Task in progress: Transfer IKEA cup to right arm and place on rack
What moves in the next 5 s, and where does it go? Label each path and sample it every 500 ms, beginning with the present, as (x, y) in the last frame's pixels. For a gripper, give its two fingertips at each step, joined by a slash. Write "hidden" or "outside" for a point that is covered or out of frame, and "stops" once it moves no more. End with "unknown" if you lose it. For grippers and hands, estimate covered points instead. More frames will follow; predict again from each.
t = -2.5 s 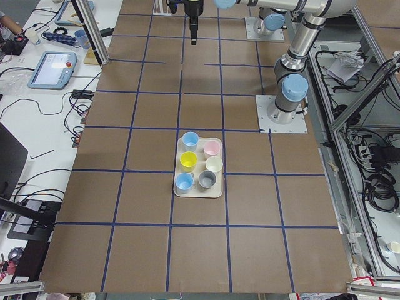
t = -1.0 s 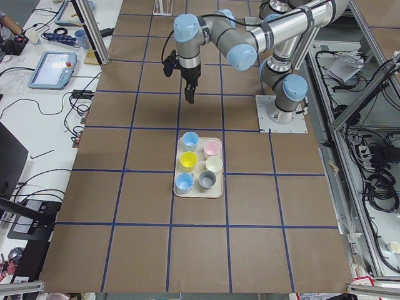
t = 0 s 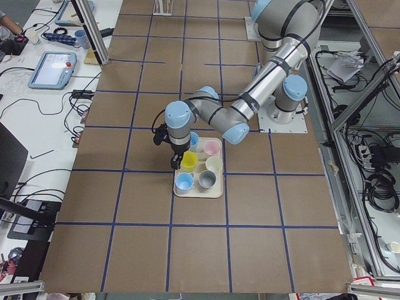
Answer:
robot's left gripper: (179, 167)/(186, 150) (179, 172)/(186, 155) (181, 173)/(188, 156) (181, 172)/(188, 156) (182, 170)/(189, 154) (183, 170)/(189, 156) (184, 170)/(189, 158) (186, 168)/(188, 165) (186, 166)/(187, 165) (182, 155)/(182, 154) (185, 110)/(185, 109)

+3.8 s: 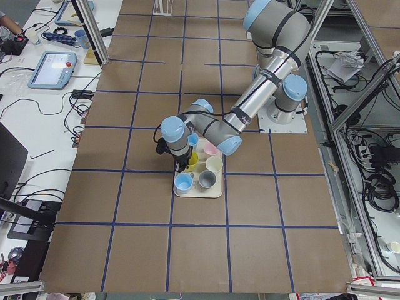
yellow plastic cup: (190, 161) hidden hidden hidden hidden (195, 17) (194, 10) (194, 5) (195, 1) stops
robot's left gripper: (187, 167)/(188, 166) (183, 161)/(184, 160) (182, 127)/(182, 126) (196, 77)/(196, 77) (206, 45)/(206, 44) (197, 26)/(197, 25) (196, 16)/(196, 15) (197, 11)/(197, 11) (197, 7)/(197, 6) stops
robot's right gripper: outside outside outside outside outside outside outside/(201, 1) outside/(198, 5) outside/(199, 2) stops

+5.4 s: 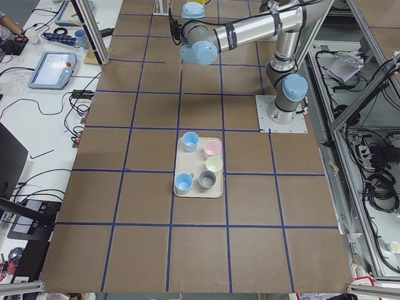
robot's left gripper: (198, 9)/(197, 4) (197, 12)/(194, 2) (194, 16)/(191, 4) (195, 17)/(191, 5) (192, 21)/(188, 8) (193, 43)/(191, 30) (191, 57)/(189, 45) (186, 51)/(183, 39) (186, 49)/(183, 37) (184, 52)/(182, 40) (186, 56)/(184, 43)
robot's right gripper: outside outside outside outside outside/(197, 4) (195, 3)/(197, 3) outside outside outside stops

